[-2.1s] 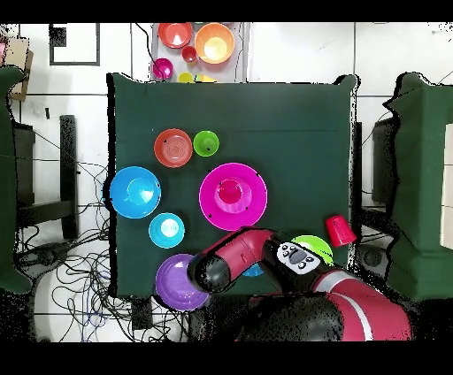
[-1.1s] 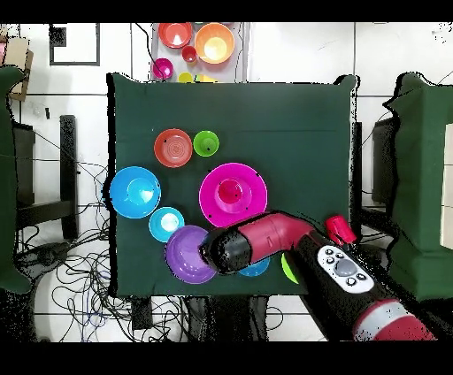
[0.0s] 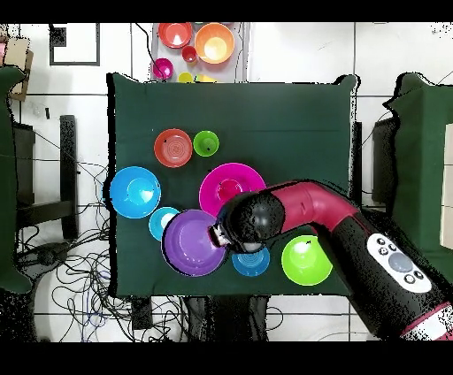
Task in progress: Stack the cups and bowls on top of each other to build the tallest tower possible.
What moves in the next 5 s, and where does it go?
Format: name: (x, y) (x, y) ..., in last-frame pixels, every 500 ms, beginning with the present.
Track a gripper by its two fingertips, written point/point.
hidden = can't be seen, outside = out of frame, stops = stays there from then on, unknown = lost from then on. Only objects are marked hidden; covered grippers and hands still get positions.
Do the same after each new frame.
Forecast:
purple bowl: (196, 242) (201, 216) (213, 197) (221, 189) (225, 187) (227, 186) (227, 188) stops
gripper: (225, 228)/(225, 228) (231, 199)/(231, 199) (242, 177)/(242, 177) (247, 173)/(247, 173) (248, 171)/(248, 171) (250, 170)/(250, 170) (252, 176)/(252, 176) (252, 178)/(252, 177) (247, 181)/(258, 173) (255, 177)/(266, 169) (272, 174)/(284, 165)

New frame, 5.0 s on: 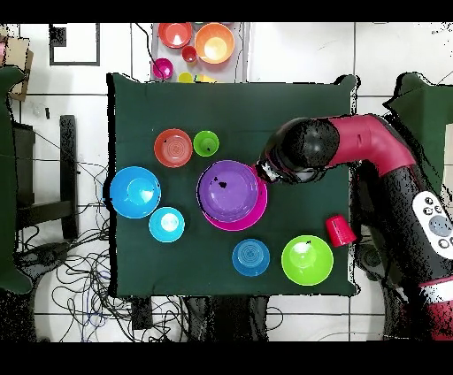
gripper: (264, 174)/(276, 166) (277, 176)/(289, 167) (270, 185)/(281, 175) (264, 190)/(276, 181) (234, 160)/(245, 149) (181, 126)/(192, 115) (179, 106)/(189, 95) (203, 105)/(213, 94) (218, 114)/(227, 103) (213, 128)/(223, 118) (208, 138)/(216, 127)

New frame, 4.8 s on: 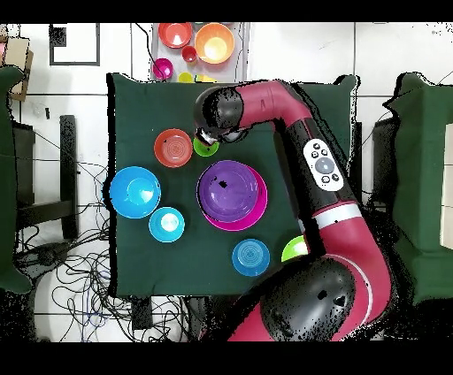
green cup: (206, 143) (206, 143) (206, 143) (206, 143) (206, 143) (201, 139) (200, 135) (208, 135) (219, 150) (223, 167) (216, 178)
small red bowl: (173, 148) (173, 148) (173, 148) (173, 148) (173, 148) (161, 149) (151, 149) stops
gripper: (209, 137)/(218, 127) (208, 137)/(216, 126) (208, 137)/(216, 126) (207, 139)/(216, 128) (205, 140)/(213, 130) (204, 129)/(204, 129) (207, 124)/(207, 124) (219, 121)/(219, 121) (230, 136)/(230, 136) (235, 159)/(235, 159) (224, 165)/(224, 165)

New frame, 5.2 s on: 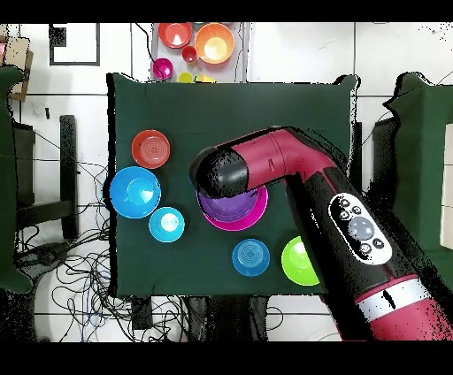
green cup: (212, 183) (217, 190) (216, 196) (217, 195) (216, 193) (217, 188) (223, 189) stops
gripper: (221, 171)/(221, 171) (224, 182)/(224, 182) (225, 185)/(225, 185) (225, 185)/(225, 185) (224, 183)/(224, 183) (225, 179)/(225, 179) (225, 181)/(234, 169) (246, 178)/(255, 166) (255, 175)/(265, 163) (270, 175)/(281, 164) (293, 194)/(302, 182)

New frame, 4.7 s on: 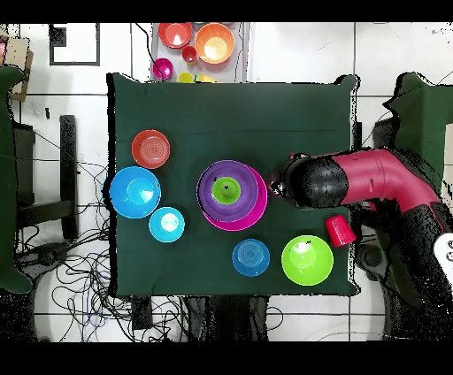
gripper: (283, 180)/(292, 168) (291, 204)/(300, 191) (280, 217)/(287, 204) (276, 222)/(282, 209) (278, 227)/(283, 215) (293, 235)/(298, 222) (301, 241)/(305, 228) (294, 244)/(298, 231) (297, 242)/(300, 229) (298, 239)/(301, 226) (297, 242)/(300, 231)

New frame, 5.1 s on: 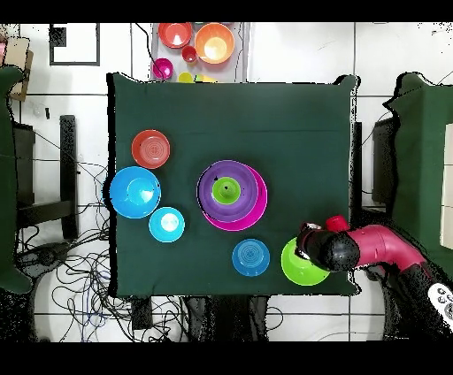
lime green bowl: (306, 260) (303, 264) (302, 270) (298, 271) (292, 264) (276, 252) (260, 234) (242, 201) (241, 193) (237, 191) (236, 192)
gripper: (297, 242)/(299, 234) (303, 242)/(303, 241) (305, 249)/(305, 249) (303, 249)/(303, 249) (296, 240)/(296, 240) (282, 235)/(282, 235) (264, 206)/(264, 206) (246, 174)/(246, 174) (244, 166)/(244, 166) (240, 165)/(240, 165) (240, 166)/(240, 166)

